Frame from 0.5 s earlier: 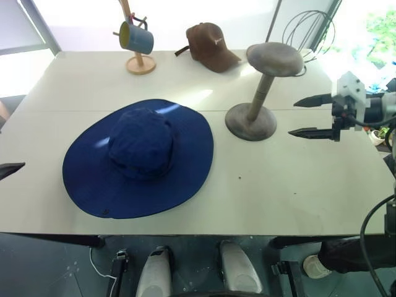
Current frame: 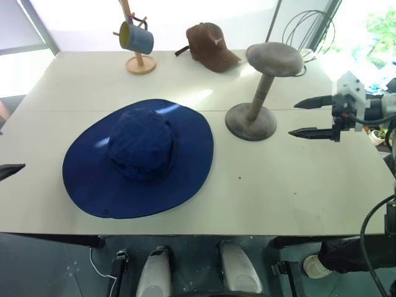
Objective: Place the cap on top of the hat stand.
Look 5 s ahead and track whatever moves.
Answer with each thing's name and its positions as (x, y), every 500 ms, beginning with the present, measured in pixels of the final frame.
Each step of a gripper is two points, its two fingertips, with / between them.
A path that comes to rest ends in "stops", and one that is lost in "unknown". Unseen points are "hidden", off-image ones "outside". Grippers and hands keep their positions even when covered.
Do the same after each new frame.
blue wide-brimmed hat: (139, 155) (142, 154) (145, 154) (148, 153) (157, 141) (165, 108) (199, 41) (269, 5) (289, 74) (288, 98) (288, 97)
left gripper: (3, 134)/(25, 165) (47, 158)/(63, 197) (91, 181)/(101, 229) (116, 176)/(121, 211) (133, 166)/(134, 176) (139, 124)/(139, 128) (157, 46)/(158, 50) outside (243, 95)/(241, 98) (233, 118)/(232, 121) (238, 98)/(234, 126)
right gripper: (293, 106)/(288, 132) (284, 109)/(284, 139) (274, 111)/(280, 145) (276, 113)/(286, 151) (279, 113)/(287, 150) (297, 108)/(297, 143) (327, 97)/(317, 129) (355, 88)/(337, 119) outside outside outside

